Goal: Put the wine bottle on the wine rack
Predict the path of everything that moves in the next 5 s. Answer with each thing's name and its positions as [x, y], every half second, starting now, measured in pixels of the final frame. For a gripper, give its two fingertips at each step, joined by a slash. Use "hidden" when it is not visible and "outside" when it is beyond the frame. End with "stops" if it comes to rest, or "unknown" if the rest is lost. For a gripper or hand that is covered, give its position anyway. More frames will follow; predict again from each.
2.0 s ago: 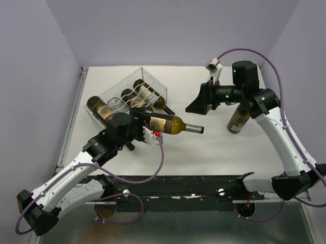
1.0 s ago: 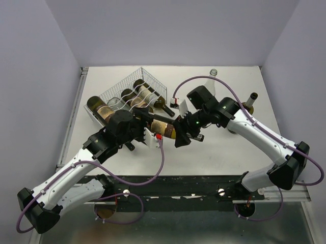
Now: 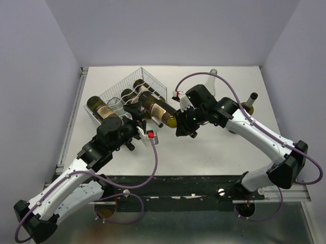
dark green wine bottle: [162, 112] [148, 97] [126, 105] [123, 104] stops
robot's left gripper: [142, 103]/[146, 120] [112, 89]/[130, 104] [83, 101]/[109, 110] [76, 110]/[101, 114] [74, 112]/[99, 115] [74, 113]/[99, 115] [74, 112]/[99, 115] [80, 112]/[104, 116] [84, 112]/[107, 116] [90, 112]/[112, 118] [97, 111]/[119, 118]
robot's right gripper: [177, 134]/[181, 131] [161, 123]/[166, 120] [138, 128]/[142, 125] [134, 126]/[139, 123] [133, 126]/[137, 122] [130, 126]/[139, 119] [132, 121]/[145, 111] [157, 95]/[174, 87] [201, 70]/[220, 72] [208, 74]/[223, 77] [208, 78]/[214, 79]

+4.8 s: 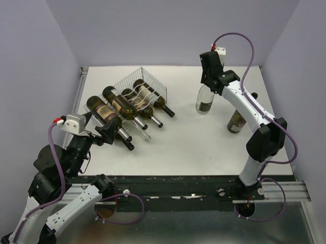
clear glass bottle: [207, 95] [203, 97] [186, 109] [173, 123] [168, 130] [168, 131] [162, 128] [154, 120] [152, 114] [153, 112] [154, 112]
robot's left gripper: [93, 112]/[115, 118] [108, 109]/[129, 117] [135, 112]/[151, 122] [159, 115]/[171, 127] [166, 121]/[175, 134] [175, 123]/[180, 137] [167, 120]/[175, 135] [159, 110]/[166, 128] [157, 102]/[159, 120] [160, 102]/[158, 118] [162, 103]/[160, 119]
robot's right gripper: [208, 78]/[214, 79] [205, 81]/[211, 81] [193, 90]/[198, 89] [176, 102]/[179, 99] [170, 108]/[172, 105] [170, 111]/[171, 107] [173, 116]/[175, 101] [184, 95]/[193, 83] [177, 106]/[190, 100] [176, 116]/[186, 112] [171, 127]/[178, 122]

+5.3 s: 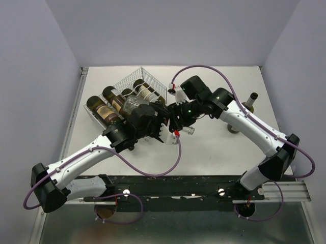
clear glass bottle: [155, 113] [154, 116] [155, 116] [155, 115] [158, 109] [167, 104] [152, 99] [143, 96] [138, 94] stops
robot's left gripper: [163, 105]/[159, 122] [162, 108]/[159, 125] [162, 109]/[159, 126] [162, 106]/[161, 124] [159, 102]/[160, 120] [145, 90]/[156, 108] [104, 81]/[129, 98] [103, 91]/[127, 106] [103, 94]/[127, 108] [106, 94]/[129, 108] [107, 96]/[130, 109]
robot's right gripper: [169, 132]/[177, 128] [169, 134]/[177, 129] [168, 135]/[172, 130] [168, 131]/[174, 127] [171, 124]/[178, 120] [176, 121]/[183, 118] [160, 114]/[166, 111] [149, 111]/[155, 108] [147, 112]/[152, 108] [145, 109]/[150, 105] [144, 110]/[150, 106]

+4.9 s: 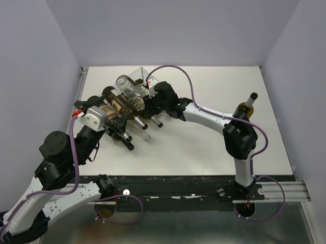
olive green wine bottle: [241, 115] [241, 115] [241, 115] [241, 115] [241, 115] [241, 115] [241, 114] [224, 112] [203, 109] [186, 108] [180, 111]
robot's left gripper: [107, 96]/[129, 109] [105, 96]/[128, 109] [106, 100]/[128, 112] [109, 107]/[130, 118] [110, 106]/[131, 118] [108, 107]/[130, 118] [107, 107]/[129, 118] [112, 107]/[132, 119] [132, 108]/[150, 122] [160, 116]/[173, 132] [167, 117]/[179, 132]
robot's right gripper: [145, 110]/[150, 106] [140, 105]/[149, 98] [153, 83]/[170, 75] [216, 71]/[239, 71] [245, 77]/[266, 84] [245, 92]/[263, 100] [249, 95]/[255, 97] [237, 92]/[243, 93] [216, 77]/[221, 78] [201, 78]/[204, 79] [194, 80]/[197, 80]

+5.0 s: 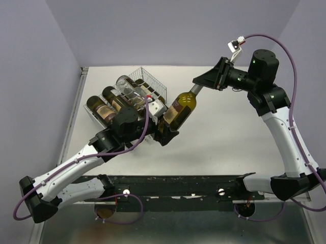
olive green wine bottle: [179, 111] [176, 111] [172, 111] [165, 114] [163, 118] [162, 122] [162, 126] [161, 127] [160, 128] [162, 104] [165, 80]
robot's left gripper: [167, 117]/[179, 131] [167, 116]/[177, 130] [157, 111]/[168, 126] [147, 109]/[156, 125] [145, 112]/[152, 128] [146, 113]/[149, 130] [146, 115]/[149, 131] [144, 116]/[148, 132] [144, 116]/[147, 132] [136, 102]/[146, 118] [109, 96]/[131, 105]
robot's right gripper: [194, 80]/[196, 81] [192, 83]/[193, 82] [192, 86]/[195, 83] [194, 83]/[200, 76] [170, 112]/[179, 102] [170, 131]/[179, 120] [173, 136]/[180, 126] [172, 138]/[179, 127] [176, 138]/[178, 133] [179, 120]/[182, 115] [179, 101]/[184, 97]

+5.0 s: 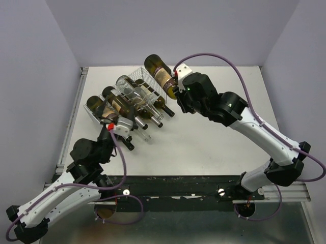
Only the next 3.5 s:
olive green wine bottle: [165, 80] [155, 85] [151, 84] stops
robot's left gripper: [110, 96]/[132, 105] [89, 96]/[114, 100] [92, 100]/[115, 103] [95, 105]/[117, 107] [96, 109]/[118, 111] [98, 115]/[118, 118] [96, 124]/[116, 123] [76, 137]/[95, 134]
robot's right gripper: [179, 101]/[184, 97] [169, 102]/[173, 98] [164, 98]/[167, 95] [160, 99]/[163, 95] [158, 100]/[165, 93] [159, 97]/[172, 87] [180, 91]/[200, 89] [208, 91]/[228, 94]

